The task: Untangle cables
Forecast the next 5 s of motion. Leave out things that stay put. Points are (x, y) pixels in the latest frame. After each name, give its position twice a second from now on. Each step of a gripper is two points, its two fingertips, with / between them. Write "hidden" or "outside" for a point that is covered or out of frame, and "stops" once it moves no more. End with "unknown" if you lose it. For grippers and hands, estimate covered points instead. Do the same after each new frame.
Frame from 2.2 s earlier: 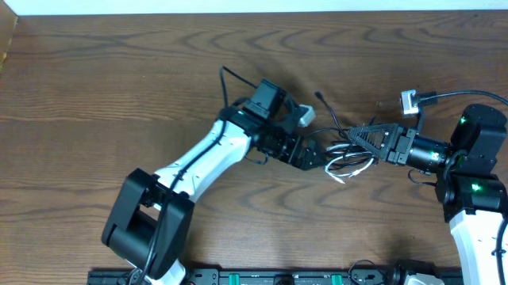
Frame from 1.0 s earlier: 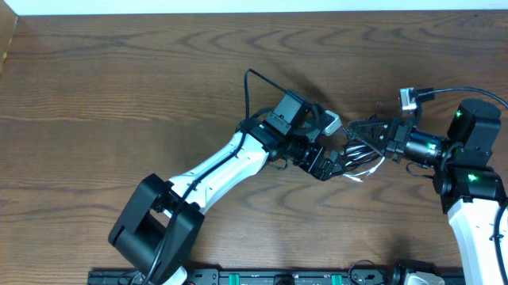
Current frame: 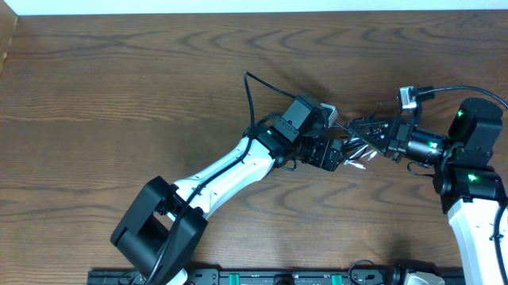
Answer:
black cable: (350, 142) (348, 139) (344, 140) (333, 154) (317, 158) (302, 162) (282, 163) (284, 159) (288, 157) (289, 158) (283, 157)
white cable: (357, 154) (354, 153) (349, 154) (336, 167) (317, 166) (299, 165) (277, 163) (282, 159) (288, 157) (288, 158) (282, 158)
robot's left gripper: (317, 146)/(345, 156) (328, 141)/(345, 147) (329, 137)/(330, 137) (290, 135)/(291, 135) (274, 151)/(276, 151) (271, 158)/(272, 157) (248, 152)/(249, 152) (241, 156)/(242, 156) (269, 139)/(272, 139) (280, 147)/(284, 147) (273, 146)/(277, 146)
robot's right gripper: (351, 125)/(351, 125) (347, 127)/(347, 127) (346, 130)/(346, 130) (345, 152)/(345, 152) (354, 182)/(355, 183) (330, 189)/(330, 189) (286, 168)/(286, 168) (316, 180)/(317, 179) (326, 171)/(329, 170) (320, 171)/(344, 170) (320, 190)/(345, 190)

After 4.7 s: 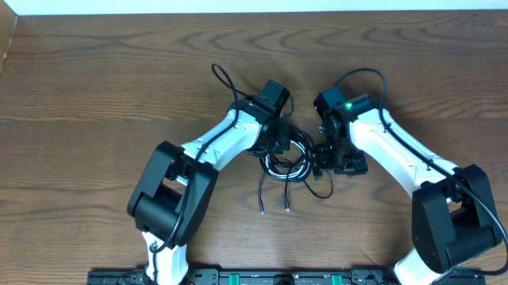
black cable: (288, 159) (280, 156) (275, 150) (270, 144) (268, 142) (268, 142) (273, 138) (285, 144) (290, 145) (289, 142) (288, 139)
white cable: (287, 159) (278, 157) (268, 153) (258, 150) (254, 149) (254, 149) (259, 146) (273, 150) (278, 151) stops
robot's left gripper: (277, 148)/(281, 148) (265, 144)/(269, 144) (241, 139)/(245, 138) (242, 140)/(245, 139) (254, 141)/(259, 140) (219, 140)/(231, 139) (236, 149)/(241, 148) (251, 156)/(254, 156) (258, 160)/(261, 160) stops
robot's right gripper: (317, 176)/(346, 175) (335, 190)/(356, 191) (403, 161)/(426, 166) (372, 153)/(405, 163) (341, 153)/(368, 162) (300, 162)/(321, 164) (275, 161)/(290, 159) (286, 162)/(296, 162) (295, 183)/(295, 183) (278, 152)/(278, 152) (269, 147)/(283, 148)

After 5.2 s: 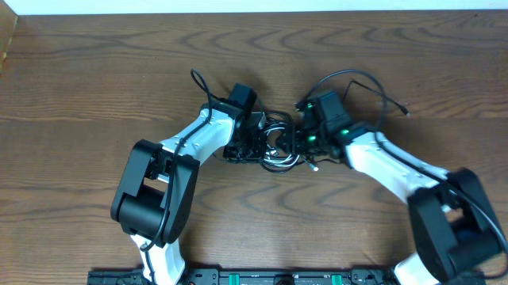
white cable: (279, 147) (279, 147) (277, 146) (277, 146) (277, 147) (277, 147) (283, 148) (288, 152) (291, 155) (285, 154) (285, 154)
robot's left gripper: (258, 160)/(262, 161) (254, 147)/(263, 147) (256, 138)/(265, 138) (256, 135)/(265, 135) (252, 135)/(261, 136) (250, 135)/(259, 136) (250, 135)/(259, 135) (249, 136)/(257, 136) (238, 135)/(247, 136) stops
robot's right gripper: (278, 142)/(292, 144) (299, 144)/(309, 146) (298, 151)/(303, 152) (299, 150)/(304, 151) (299, 150)/(304, 151) (303, 151)/(303, 151) (327, 156)/(327, 156) (371, 162)/(371, 162) (419, 155)/(419, 155) (346, 142)/(357, 143) (307, 144)/(318, 142)

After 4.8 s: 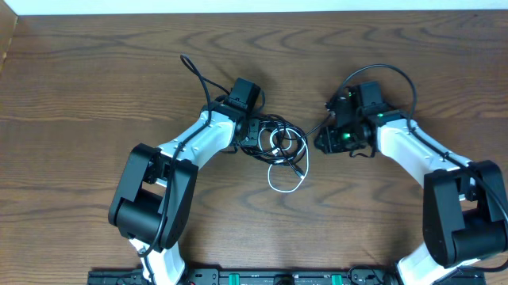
black cable: (285, 138) (285, 138) (285, 138) (284, 137) (282, 135) (279, 134) (279, 134) (279, 135) (276, 139) (259, 139) (250, 141)
white cable: (285, 154) (285, 154) (286, 154) (285, 152) (284, 150) (283, 147) (284, 148) (292, 150) (310, 150) (320, 147) (332, 150)
robot's left gripper: (237, 135)/(246, 136) (237, 135)/(246, 136) (237, 135)/(247, 136) (236, 135)/(246, 136) (235, 134)/(245, 135) (235, 134)/(244, 135) (235, 134)/(244, 135) (235, 134)/(245, 135) (229, 135)/(238, 136) (208, 138)/(218, 137) (201, 141)/(210, 139)
robot's right gripper: (315, 143)/(328, 141) (300, 156)/(309, 154) (308, 156)/(314, 154) (306, 150)/(312, 149) (302, 146)/(309, 144) (299, 142)/(303, 141) (301, 142)/(301, 142) (318, 146)/(318, 146) (360, 144)/(360, 144) (399, 155)/(399, 155) (420, 168)/(420, 168)

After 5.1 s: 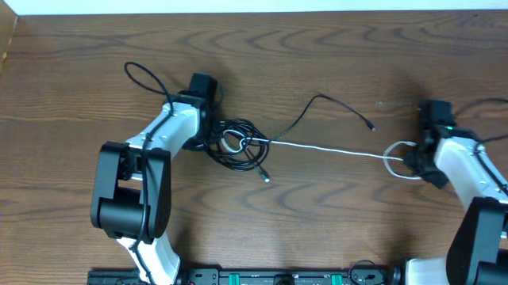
black cable: (248, 141) (221, 146) (196, 147) (186, 150) (188, 150) (199, 146) (211, 144) (217, 144) (225, 144) stops
white cable: (334, 151) (333, 158) (327, 162) (325, 167) (323, 164) (318, 159) (302, 161) stops
robot's left gripper: (198, 143)/(208, 140) (173, 151)/(181, 146) (149, 157)/(156, 150) (140, 162)/(146, 154) (139, 163)/(154, 143) (157, 150)/(174, 133) (172, 144)/(190, 129) (175, 143)/(193, 128) (185, 141)/(203, 128) stops
robot's right gripper: (430, 173)/(430, 173) (441, 185)/(441, 185) (448, 190)/(448, 190) (456, 203)/(456, 203) (449, 191)/(449, 191) (395, 157)/(429, 175) (360, 154)/(393, 157) (298, 154)/(319, 138) (259, 163)/(277, 141) (243, 166)/(257, 150) (255, 162)/(255, 162)

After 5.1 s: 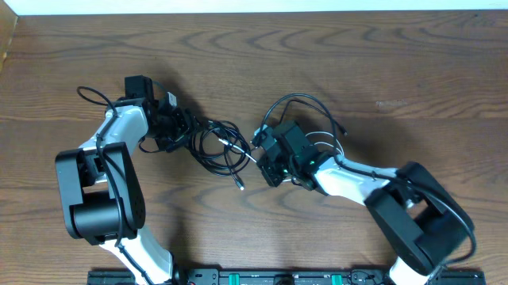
black cable: (229, 145) (229, 146) (235, 147) (237, 148) (237, 148) (235, 148) (235, 148) (235, 148) (237, 149) (240, 153) (245, 157)
white cable: (302, 160) (302, 162) (302, 162) (300, 163) (297, 164) (296, 164) (295, 165) (294, 168) (298, 179) (309, 193) (314, 198)
robot's left gripper: (188, 140)/(204, 128) (190, 139)/(210, 124) (203, 140)/(219, 128) (229, 138)/(244, 133) (231, 133)/(232, 133) (221, 130)/(233, 128) (223, 135)/(237, 131) (227, 135)/(241, 132) (225, 135)/(243, 131) (219, 130)/(239, 126) (218, 132)/(238, 128)
robot's right gripper: (259, 165)/(259, 165) (285, 167)/(285, 167) (266, 163)/(280, 153) (261, 165)/(275, 159) (258, 167)/(273, 159) (253, 163)/(269, 155) (249, 166)/(264, 157) (245, 184)/(259, 181) (257, 184)/(257, 184) (286, 190)/(286, 190) (282, 188)/(282, 188)

